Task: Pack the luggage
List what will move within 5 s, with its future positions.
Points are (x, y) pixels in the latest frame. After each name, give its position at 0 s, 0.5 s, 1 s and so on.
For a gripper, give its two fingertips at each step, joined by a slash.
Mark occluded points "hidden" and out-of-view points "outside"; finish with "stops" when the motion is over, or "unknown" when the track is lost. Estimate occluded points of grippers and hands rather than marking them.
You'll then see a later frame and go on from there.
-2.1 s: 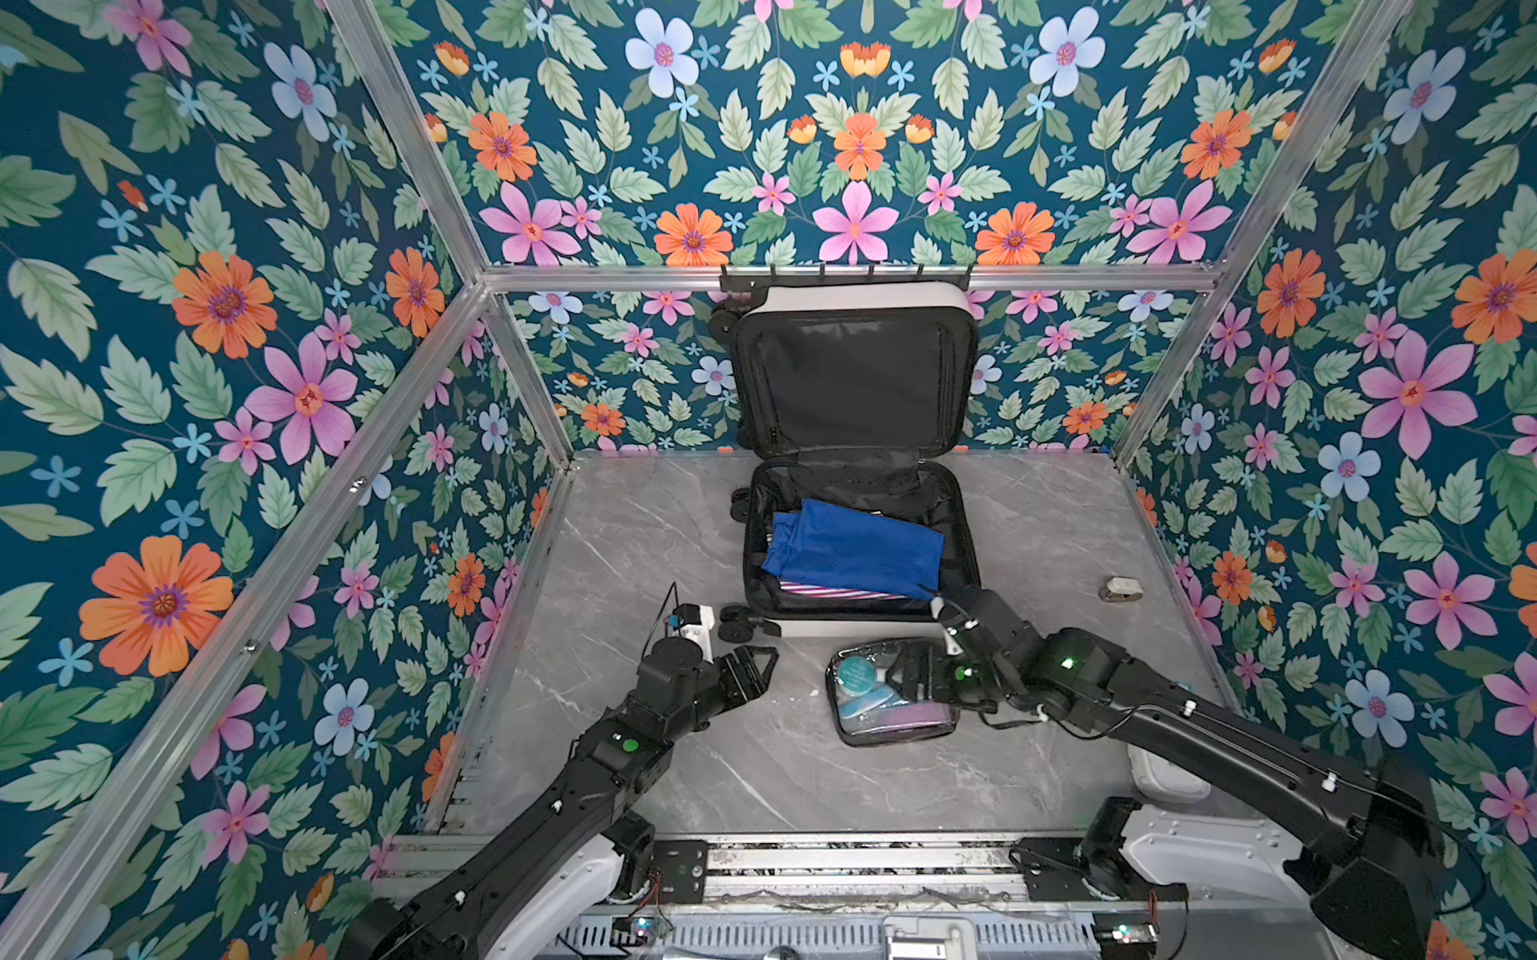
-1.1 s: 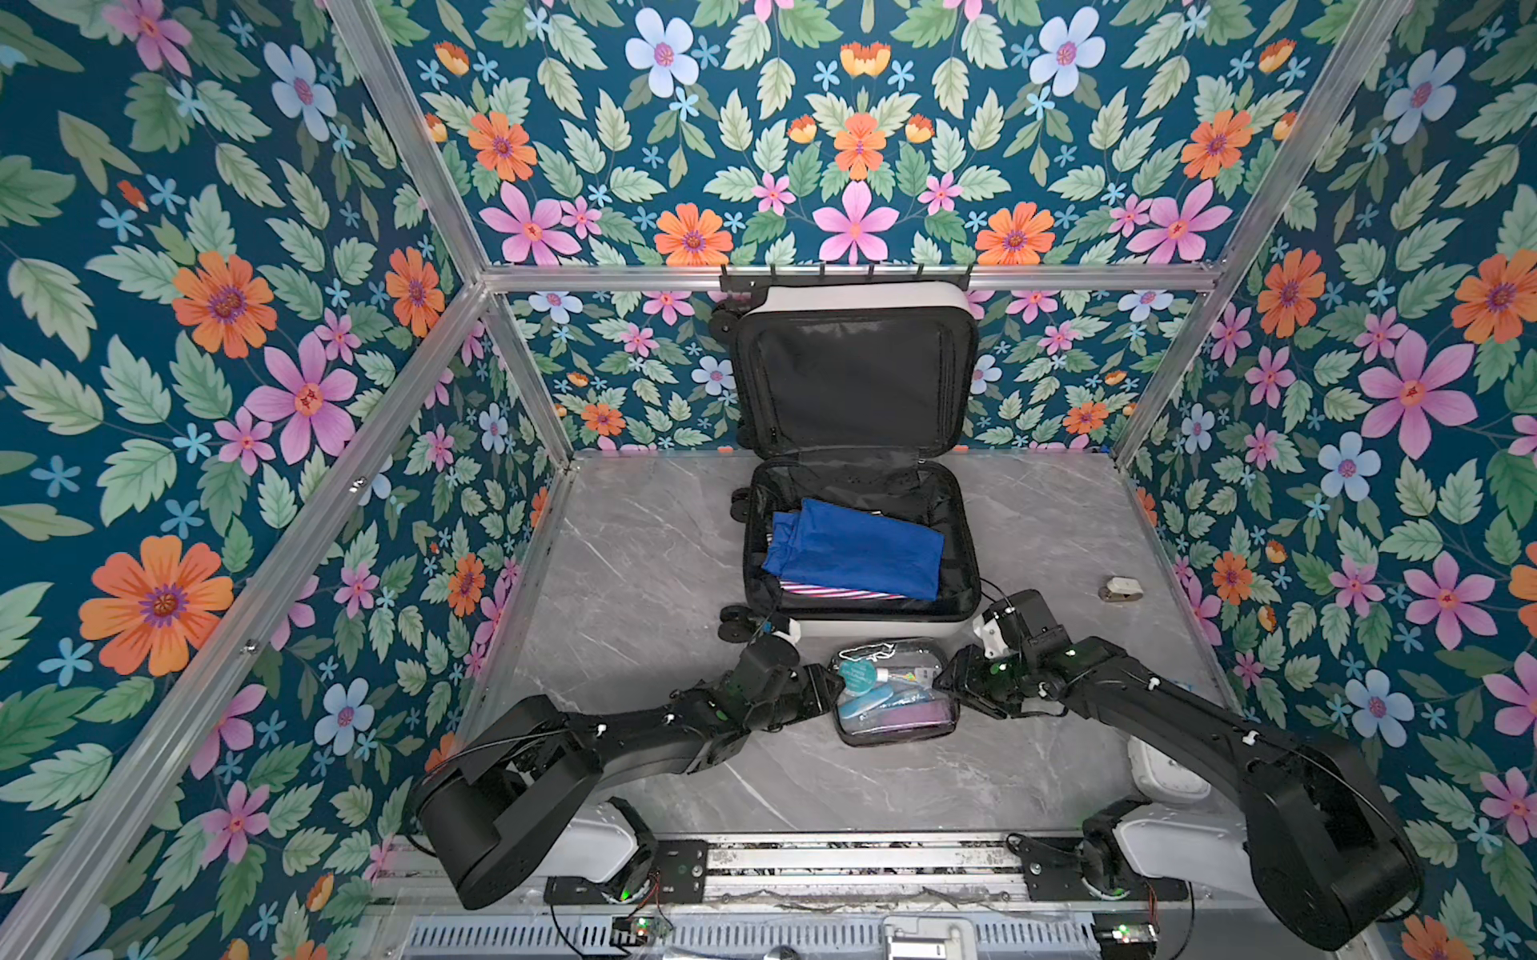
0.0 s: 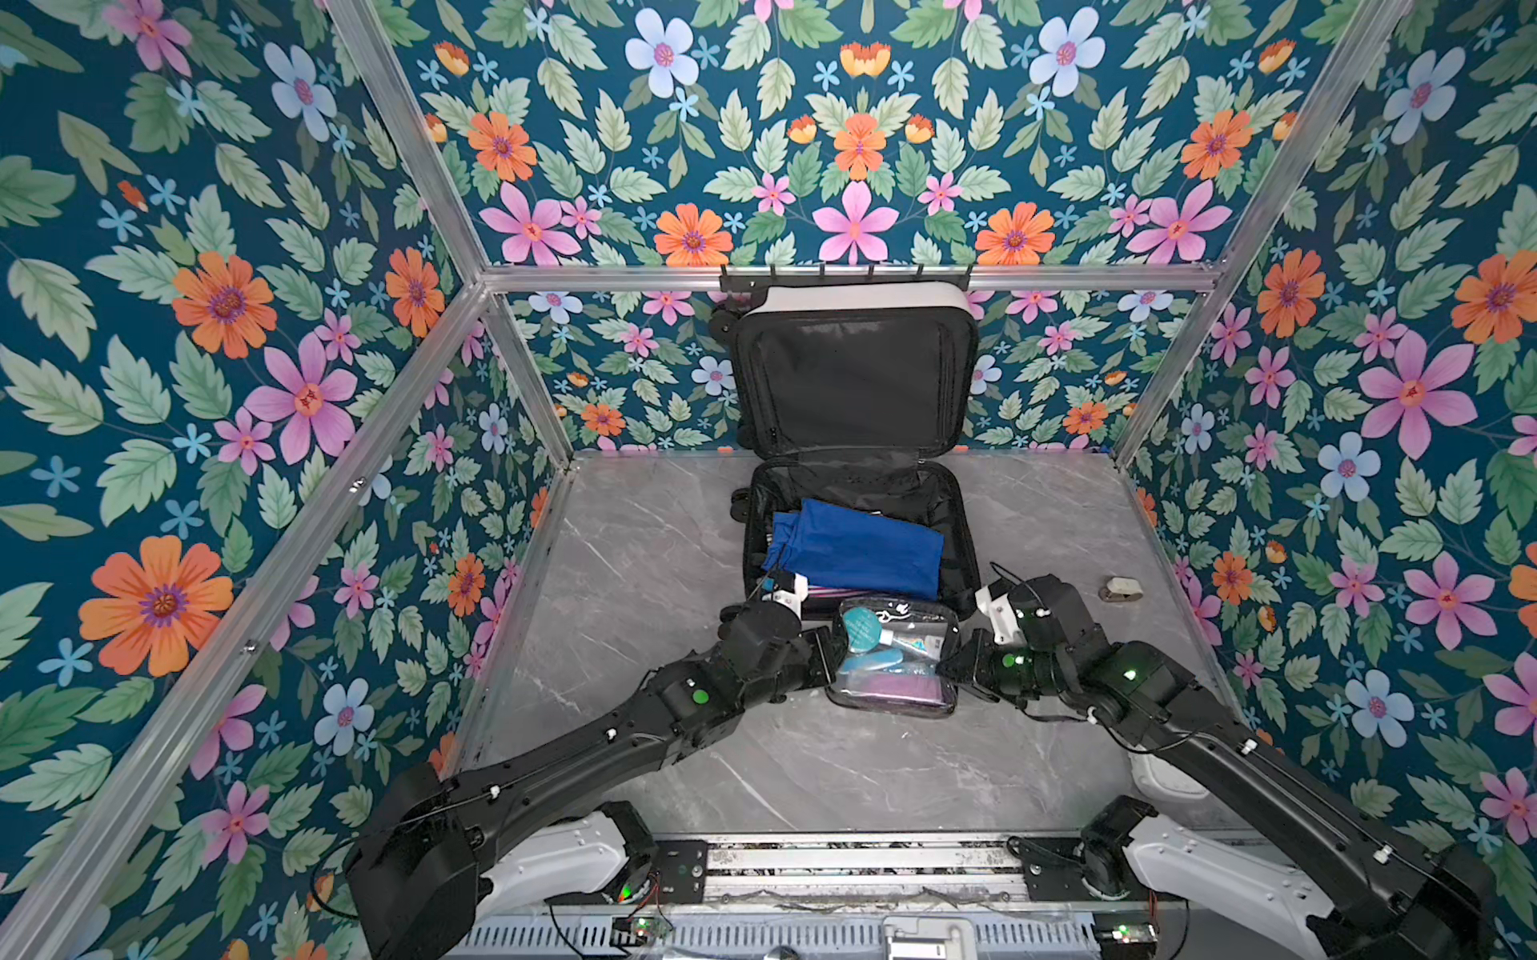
clear toiletry bag: (893, 658) (871, 573) (845, 542) stops
robot's left gripper: (850, 649)/(850, 649) (835, 548)/(835, 548) (823, 505)/(823, 505) (819, 534)/(819, 534) (824, 560)/(824, 560) (824, 539)/(824, 539) (762, 434)/(823, 433) (712, 371)/(783, 378) (660, 339)/(687, 319) (702, 327)/(712, 308) (737, 327)/(748, 310)
robot's right gripper: (934, 670)/(935, 670) (907, 544)/(908, 544) (873, 516)/(873, 516) (881, 546)/(882, 547) (881, 551)/(890, 556) (886, 525)/(913, 537) (921, 438)/(977, 450) (953, 371)/(1017, 380) (1005, 312)/(1034, 349) (986, 299)/(998, 340) (963, 304)/(974, 342)

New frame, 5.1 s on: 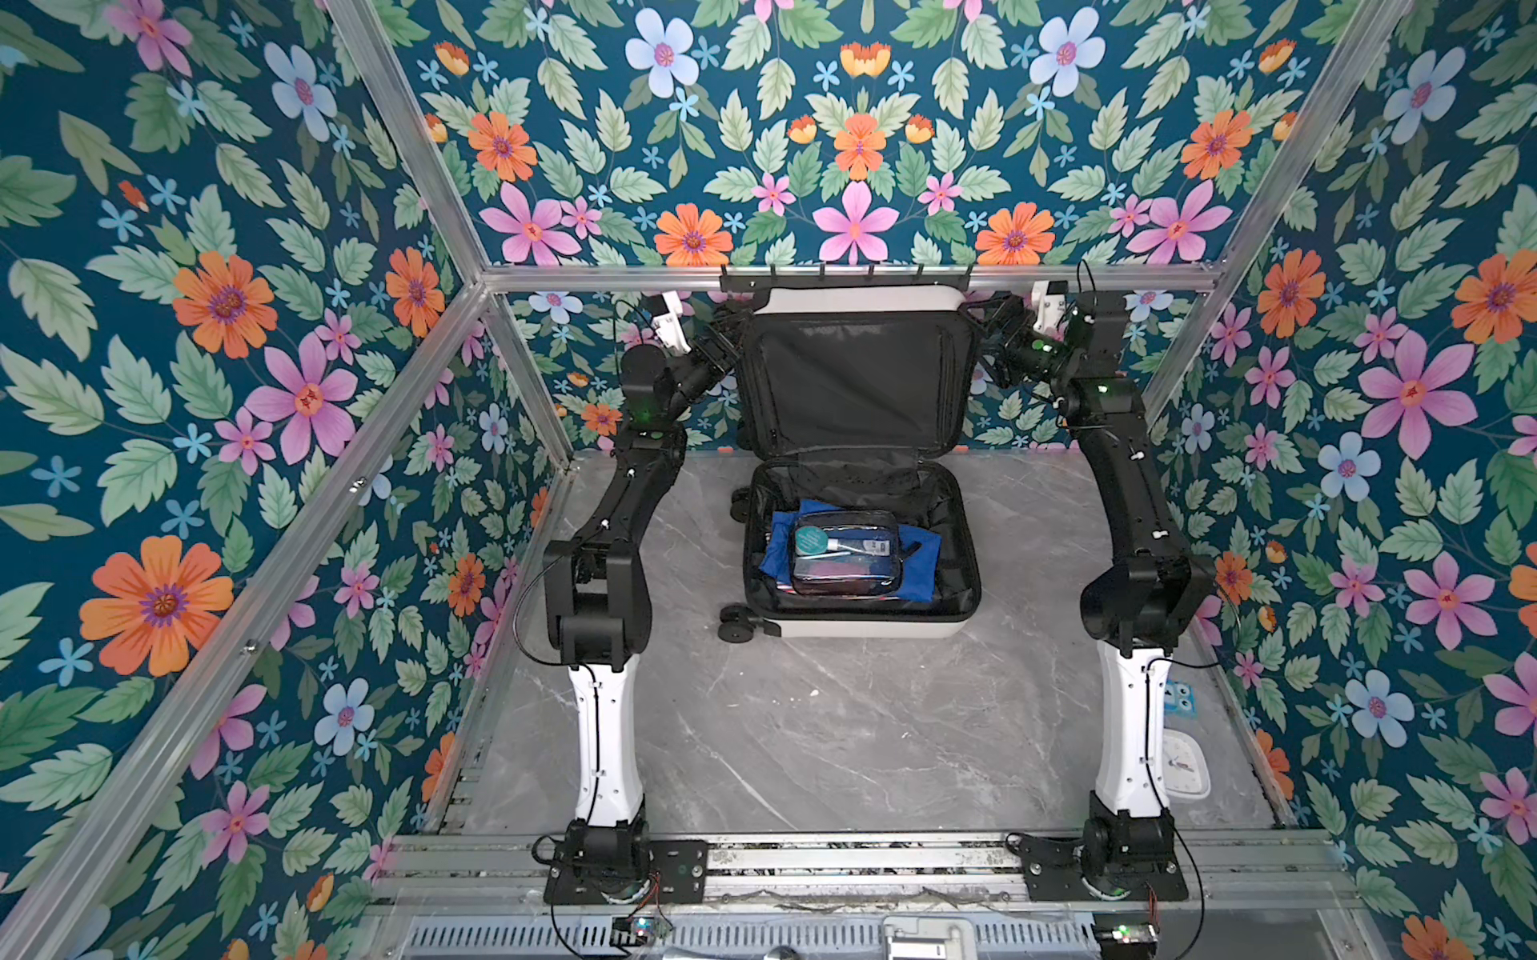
white wheeled suitcase: (855, 458) (856, 475) (857, 510) (857, 532) (857, 533) (854, 535) (849, 538) (844, 542) stops
robot's left gripper: (739, 327)/(751, 311) (738, 359)/(750, 344) (766, 456)/(783, 450) (731, 566)/(760, 563) (667, 536)/(708, 521) (679, 555)/(709, 539) (700, 572)/(727, 559) (725, 592)/(753, 585) (749, 648)/(780, 644) (734, 604)/(772, 605) (671, 497)/(716, 492)
robot's right gripper: (960, 306)/(972, 343) (965, 333)/(979, 369) (972, 423)/(986, 457) (997, 521)/(1026, 554) (1015, 528)/(1042, 554) (995, 523)/(1020, 544) (967, 519)/(987, 537) (939, 495)/(957, 509) (919, 479)/(940, 495) (977, 473)/(1002, 494) (1000, 555)/(1028, 576)

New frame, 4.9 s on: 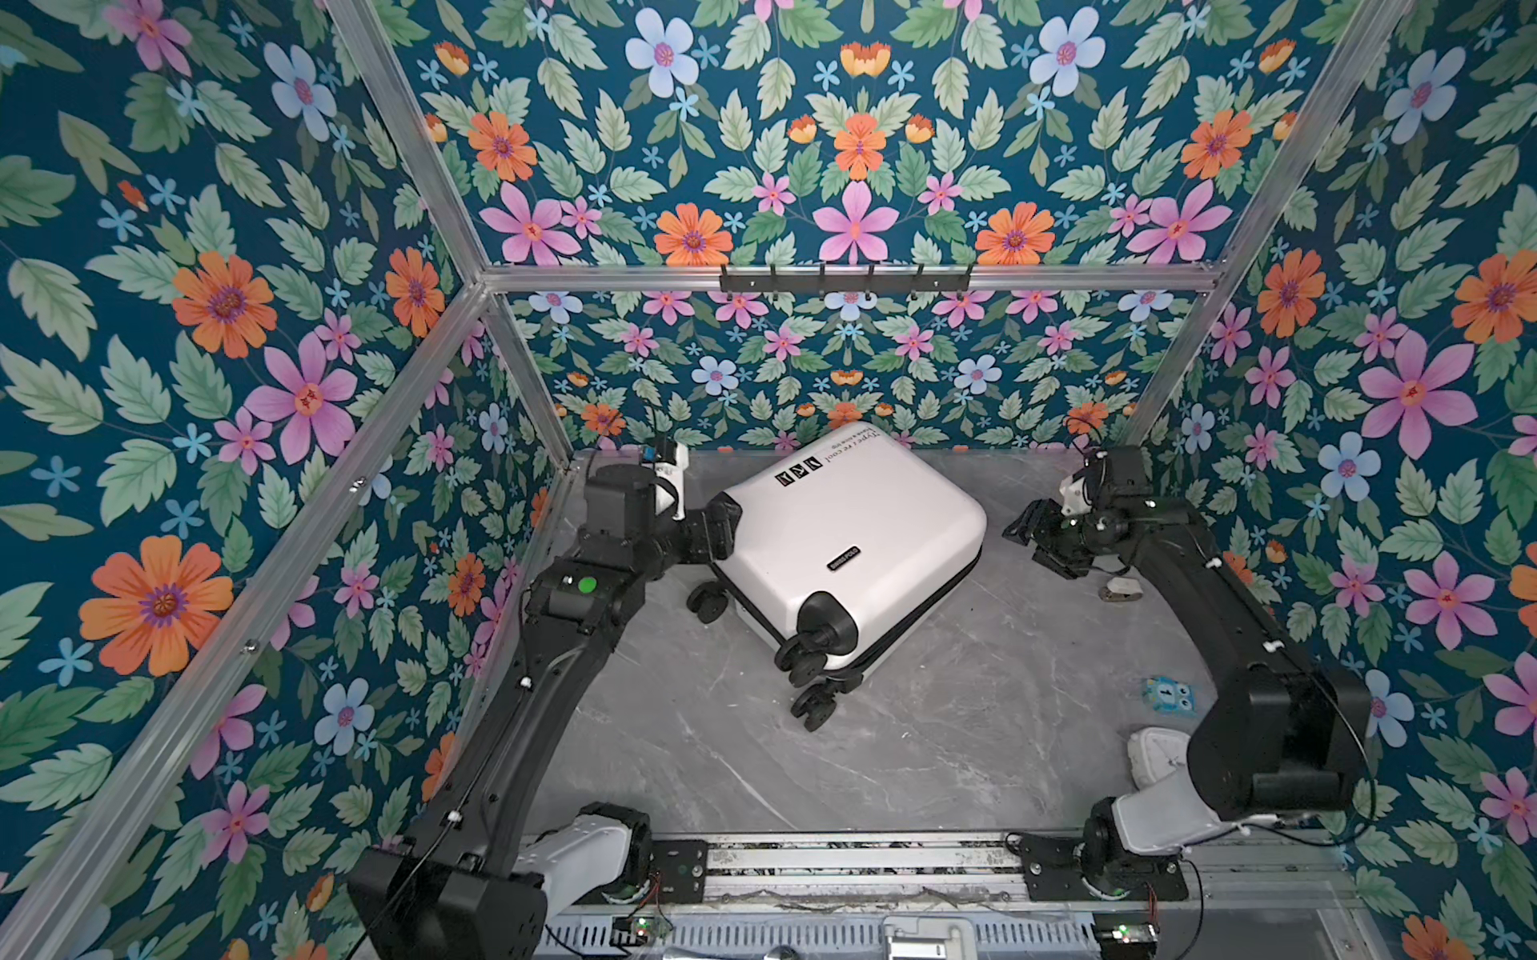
robot's left gripper: (692, 515)/(739, 513) (668, 491)/(703, 481) (687, 537)/(715, 529) (724, 575)/(752, 571) (746, 608)/(776, 604) (742, 616)/(774, 612) (711, 603)/(748, 595) (709, 601)/(744, 591) (696, 629)/(729, 615) stops
robot's right gripper: (1004, 533)/(1031, 554) (959, 613)/(989, 628) (941, 581)/(972, 595) (948, 547)/(979, 562) (934, 500)/(963, 515) (965, 479)/(995, 495) (1016, 496)/(1072, 528) (986, 528)/(1032, 546) (819, 626)/(872, 609) (782, 658)/(833, 641) (799, 638)/(820, 631)

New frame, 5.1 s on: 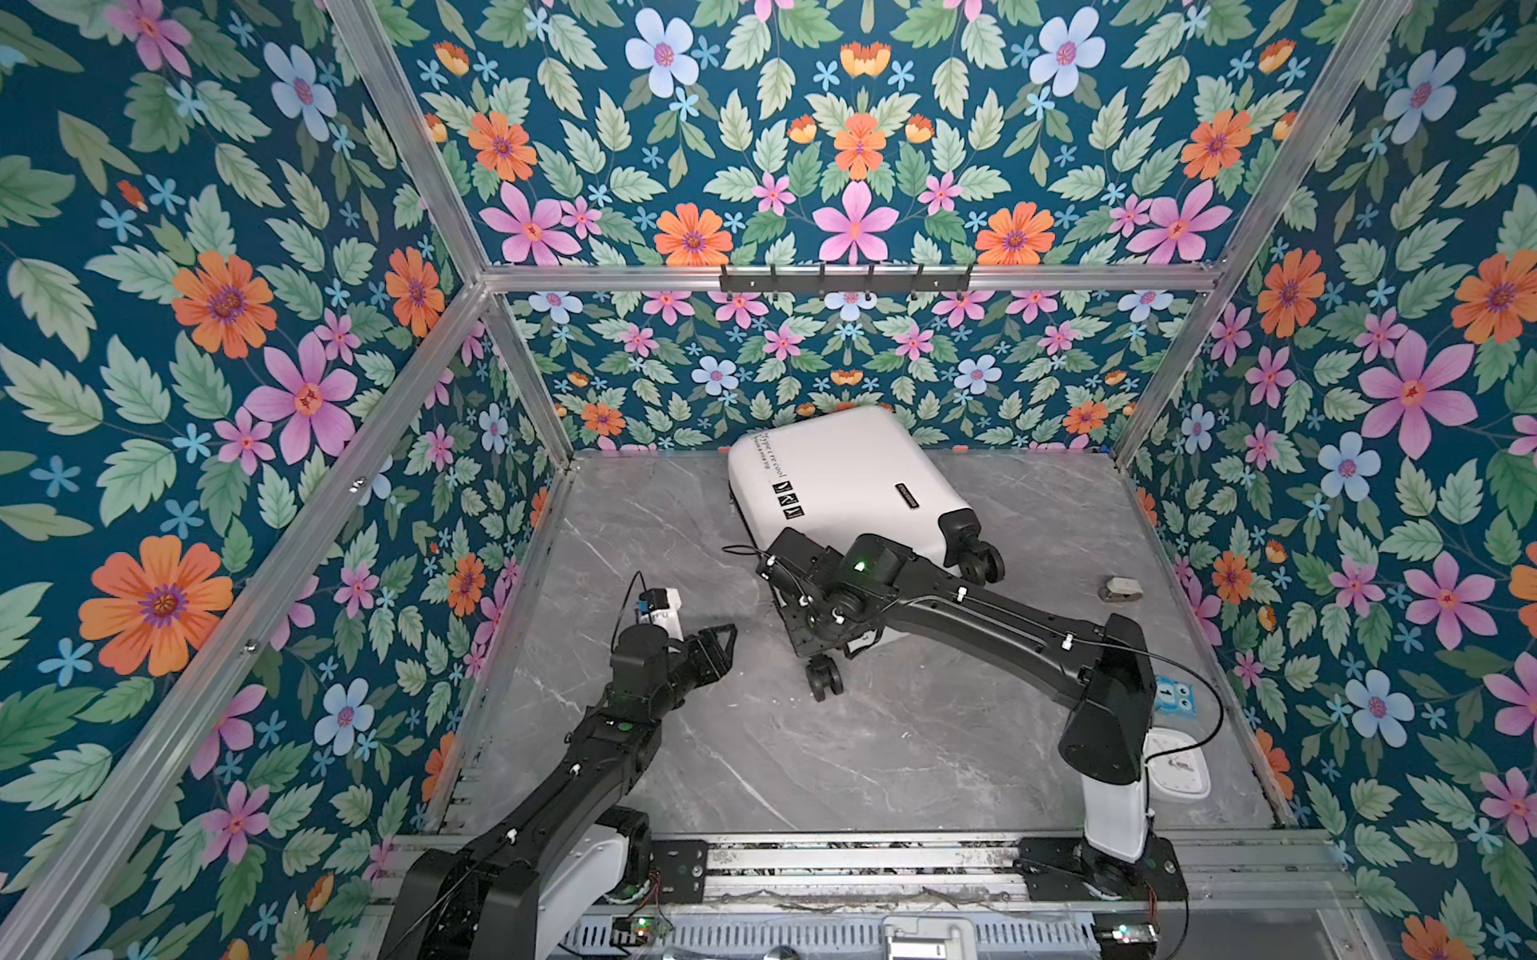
robot's left gripper: (711, 637)/(734, 628) (751, 629)/(769, 630) (779, 623)/(797, 631) (792, 609)/(807, 618) (802, 604)/(813, 611) (809, 603)/(810, 603) (808, 610)/(808, 610) (809, 619)/(809, 619) (821, 628)/(821, 628) stops
robot's right gripper: (802, 636)/(827, 626) (826, 625)/(850, 616) (841, 626)/(864, 617) (843, 627)/(866, 618) (843, 628)/(866, 618) (842, 628)/(865, 618) (838, 625)/(861, 616) (829, 619)/(852, 611) (818, 614)/(841, 607) (817, 621)/(863, 609) (922, 593)/(982, 589)

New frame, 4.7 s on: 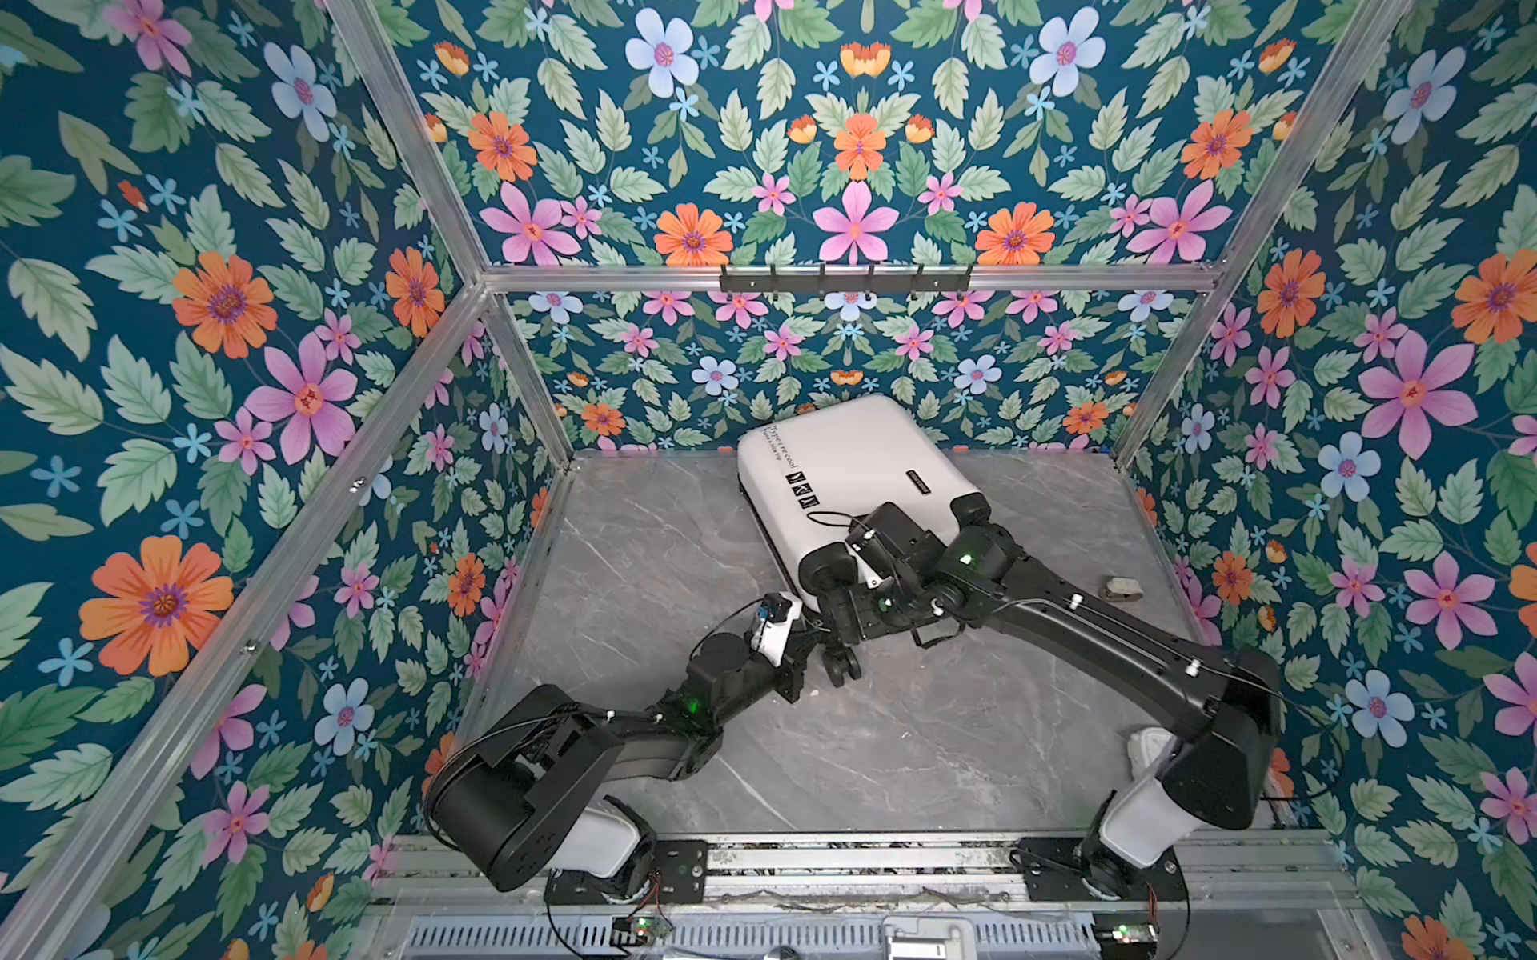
white wheeled suitcase: (865, 521) (865, 521) (865, 521) (866, 517) (858, 520) (850, 526) (845, 528) (821, 535) stops
robot's left gripper: (818, 633)/(818, 633) (818, 631)/(818, 631) (820, 631)/(820, 631) (819, 630)/(819, 630) (821, 634)/(821, 634) (827, 638)/(827, 638) (843, 632)/(843, 632) (867, 633)/(867, 633) (896, 628)/(896, 628) (926, 623)/(926, 623) (933, 614)/(933, 614)
robot's right gripper: (835, 625)/(888, 610) (990, 587)/(1053, 599) (979, 563)/(1034, 572) (982, 554)/(998, 554) (964, 564)/(986, 563) (953, 569)/(975, 569) (945, 572)/(968, 571) (918, 589)/(941, 589) (903, 600)/(925, 602) stops

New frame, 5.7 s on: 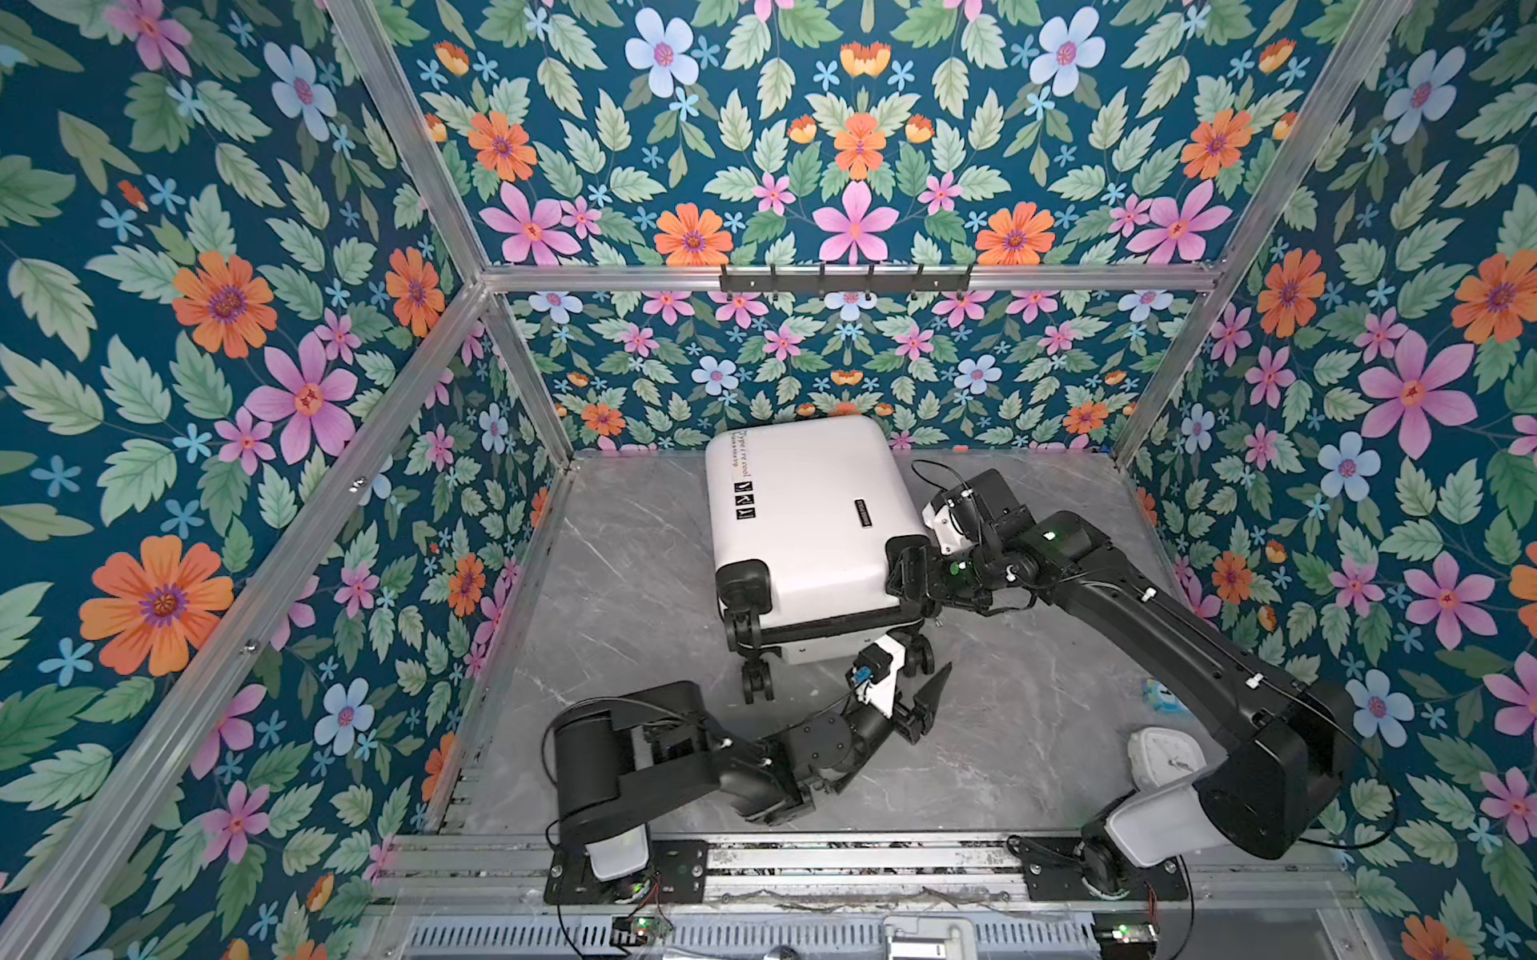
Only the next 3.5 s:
robot's left gripper: (910, 636)/(946, 660) (857, 612)/(895, 630) (724, 618)/(791, 624) (710, 631)/(768, 629) (733, 618)/(761, 617) (702, 602)/(727, 601) (684, 582)/(709, 580) (686, 578)/(709, 576)
robot's right gripper: (889, 589)/(933, 595) (941, 574)/(993, 585) (958, 610)/(1013, 622) (944, 620)/(994, 633) (944, 633)/(985, 642) (902, 651)/(931, 644) (889, 651)/(912, 642) (870, 629)/(892, 619)

